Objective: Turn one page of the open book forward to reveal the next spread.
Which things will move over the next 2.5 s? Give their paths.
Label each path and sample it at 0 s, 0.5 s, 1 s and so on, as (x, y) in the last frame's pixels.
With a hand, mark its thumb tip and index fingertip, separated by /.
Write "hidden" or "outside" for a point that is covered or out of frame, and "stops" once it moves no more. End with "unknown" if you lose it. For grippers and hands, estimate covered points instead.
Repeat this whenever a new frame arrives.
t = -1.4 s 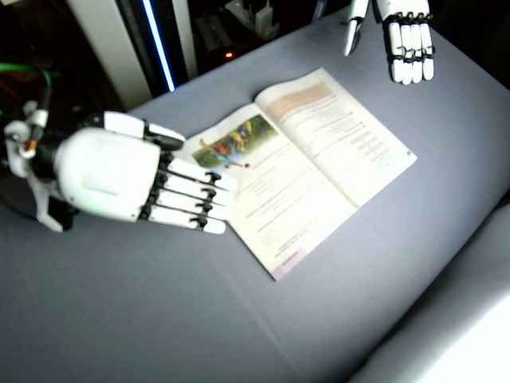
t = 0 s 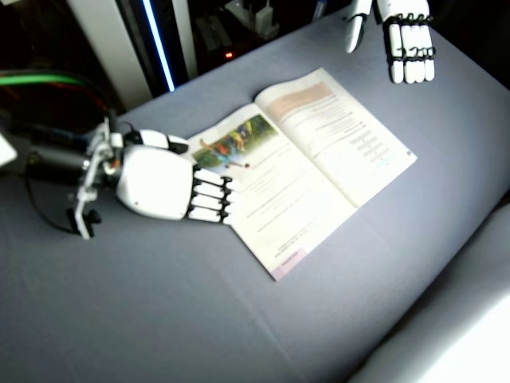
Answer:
book page with colorful photo: (265, 184) (279, 173) (306, 151) (330, 138) (338, 133) (341, 128)
left white robot hand: (188, 144)/(239, 185) (210, 135)/(260, 173) (245, 113)/(297, 143) (289, 75)/(330, 92) outside outside
right white robot hand: (349, 51)/(398, 81) (346, 53)/(395, 84) (355, 51)/(408, 80) (376, 45)/(435, 69) (383, 43)/(446, 66) (379, 43)/(444, 68)

